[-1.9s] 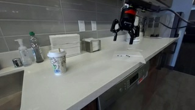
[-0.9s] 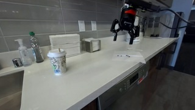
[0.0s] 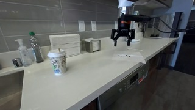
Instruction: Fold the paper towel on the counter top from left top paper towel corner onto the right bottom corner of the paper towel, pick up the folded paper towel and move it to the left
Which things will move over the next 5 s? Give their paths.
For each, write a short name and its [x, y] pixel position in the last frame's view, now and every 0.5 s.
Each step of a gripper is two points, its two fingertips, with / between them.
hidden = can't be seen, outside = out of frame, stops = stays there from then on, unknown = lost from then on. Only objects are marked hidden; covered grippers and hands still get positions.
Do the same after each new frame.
white paper towel: [128, 57] [128, 57] [128, 57] [128, 57] [128, 57] [128, 57] [128, 57] [127, 57] [126, 57] [123, 57] [118, 57]
small dark beans: [124, 56] [124, 56] [124, 56] [124, 56] [124, 56] [124, 56] [124, 56] [123, 56] [122, 56] [119, 56] [114, 57]
gripper: [128, 46]/[116, 46] [126, 49]/[116, 52] [125, 49]/[115, 52] [122, 50]/[112, 54] [118, 55]/[109, 58] [118, 57]/[110, 59] [116, 58]/[111, 60] [113, 59]/[111, 60] [113, 59]/[112, 59] [110, 57]/[110, 57] [105, 55]/[105, 55]

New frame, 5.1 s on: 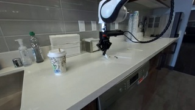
white paper towel: [117, 57] [112, 57] [113, 57] [121, 56] [119, 56] [116, 55] [114, 55] [115, 56] [118, 55] [120, 55] [122, 54]
small dark beans: [113, 57] [109, 57] [109, 57] [116, 56] [116, 56] [113, 55] [112, 55] [114, 55] [118, 55] [120, 55] [121, 54]
gripper: [104, 55]/[104, 55] [100, 55]/[100, 55] [104, 50]/[104, 50] [111, 49]/[111, 49] [110, 47]/[110, 47] [105, 44]/[105, 44] [104, 47]/[104, 47] [108, 49]/[108, 49] [112, 49]/[112, 49] [114, 48]/[114, 48] [115, 44]/[115, 44]

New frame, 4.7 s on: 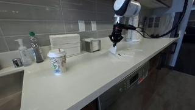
white paper towel: [121, 54] [123, 53] [124, 52] [124, 51] [125, 52] [126, 52] [128, 53] [128, 53] [128, 53] stops
gripper: [114, 47]/[114, 47] [116, 43]/[116, 43] [119, 42]/[119, 42] [123, 42]/[123, 42] [129, 44]/[129, 44] [131, 50]/[131, 50] [133, 52]/[133, 52] [136, 52]/[130, 53] [141, 52]/[131, 54] [141, 54]/[131, 54] [141, 54]/[132, 54]

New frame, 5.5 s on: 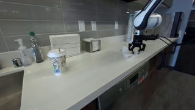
white paper towel: [130, 53] [129, 53] [127, 53] [125, 51] [122, 49] [117, 48] [110, 48] [100, 50] [92, 52] [86, 53] [82, 54]
gripper: [137, 55]/[133, 55] [136, 53]/[134, 53] [133, 52]/[133, 52] [127, 45]/[127, 45] [121, 41]/[121, 41] [118, 41]/[118, 41] [110, 41]/[110, 41] [100, 42]/[100, 42] [91, 44]/[91, 44] [84, 46]/[84, 46] [79, 48]/[79, 48]

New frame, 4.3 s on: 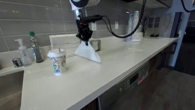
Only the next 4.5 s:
white paper towel: [88, 53] [84, 54] [80, 55] [79, 57] [79, 60] [79, 62] stops
gripper: [88, 45]/[88, 45] [81, 47]/[80, 47] [79, 49]/[79, 49] [81, 49]/[78, 51] [83, 38]/[76, 42] [88, 32]/[79, 36] [88, 35]/[76, 37] [102, 21]/[89, 22] [124, 9]/[110, 10] [133, 6]/[119, 6]

